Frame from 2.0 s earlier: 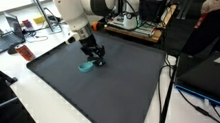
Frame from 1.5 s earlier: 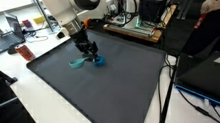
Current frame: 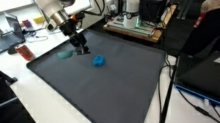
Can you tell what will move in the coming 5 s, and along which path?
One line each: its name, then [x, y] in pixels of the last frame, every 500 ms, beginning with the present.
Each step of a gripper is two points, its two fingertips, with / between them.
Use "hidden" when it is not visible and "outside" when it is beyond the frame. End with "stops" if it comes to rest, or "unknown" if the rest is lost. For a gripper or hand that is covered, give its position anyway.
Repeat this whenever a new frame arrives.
teal scoop with black grip block: [71, 54] [74, 50] [76, 50] [78, 52] [80, 58] [83, 61] [86, 63] [89, 63] [91, 61] [96, 62] [97, 63]
gripper: [83, 51]/[88, 50] [85, 48]/[89, 47] [88, 51]/[92, 49] [88, 52]/[93, 50] [91, 59]/[96, 58] [90, 62]/[96, 61] [91, 64]/[97, 65] [93, 64]/[101, 65] [93, 62]/[100, 64] [97, 63]/[105, 65] [97, 63]/[105, 65]

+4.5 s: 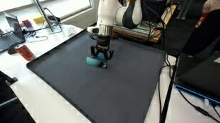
teal scoop with black grip block: [96, 62] [97, 63] [98, 63] [103, 63] [104, 66] [105, 66] [106, 67] [106, 68] [100, 70] [92, 72] [88, 72]
gripper: [97, 63]/[105, 65] [97, 63]/[105, 65] [97, 63]/[105, 65] [100, 61]/[109, 64] [102, 60]/[110, 63] [101, 61]/[110, 65] [100, 58]/[107, 63] [104, 57]/[112, 62] [100, 57]/[108, 62] [95, 59]/[102, 64] [93, 59]/[100, 64]

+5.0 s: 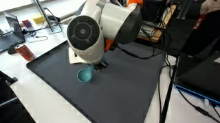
teal scoop with black grip block: [88, 72] [83, 71] [79, 68] [83, 56] [91, 44] [99, 42] [99, 42] [101, 43] [100, 48] [98, 50] [98, 52]
gripper: [93, 59]/[100, 64] [89, 58]/[96, 63] [86, 55]/[93, 59] [87, 45]/[95, 49] [91, 33]/[100, 35] [93, 29]/[102, 30] [93, 29]/[102, 30] [94, 28]/[102, 29] [93, 33]/[100, 34] [89, 36]/[97, 36] [89, 39]/[97, 38]

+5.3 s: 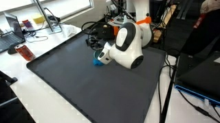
teal scoop with black grip block: [98, 52] [99, 53] [100, 54] [101, 54] [101, 54] [102, 55] [102, 55] [103, 56] stops
gripper: [89, 39]/[97, 38] [90, 40]/[97, 38] [91, 40]/[98, 38] [91, 41]/[98, 39] [91, 41]/[98, 39] [92, 42]/[99, 39] [93, 42]/[100, 39] [94, 42]/[102, 40] [95, 42]/[103, 40] [96, 43]/[104, 41] [97, 43]/[105, 41]

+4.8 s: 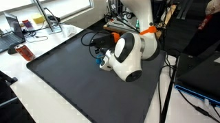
teal scoop with black grip block: [103, 57] [103, 57] hidden hidden hidden [102, 59] [99, 55] [96, 52] [94, 50] [96, 48] [96, 44]
gripper: [97, 43]/[104, 41] [97, 43]/[105, 41] [97, 44]/[105, 42] [96, 45]/[103, 43] [94, 46]/[102, 43] [90, 44]/[99, 41] [88, 41]/[97, 38] [85, 37]/[94, 35] [83, 34]/[93, 32] [85, 33]/[95, 31] [87, 30]/[98, 29]

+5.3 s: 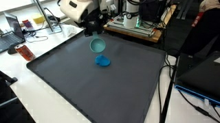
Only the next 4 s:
teal scoop with black grip block: [96, 41] [99, 34] [100, 31] [104, 33] [109, 37] [118, 44] [121, 47] [124, 50] [128, 54]
gripper: [87, 28]/[98, 27] [89, 22]/[99, 20] [92, 24]/[101, 22] [95, 27]/[104, 24] [98, 31]/[106, 28] [108, 41]/[117, 39] [113, 46]/[122, 43] [113, 46]/[122, 43] [116, 48]/[124, 45]

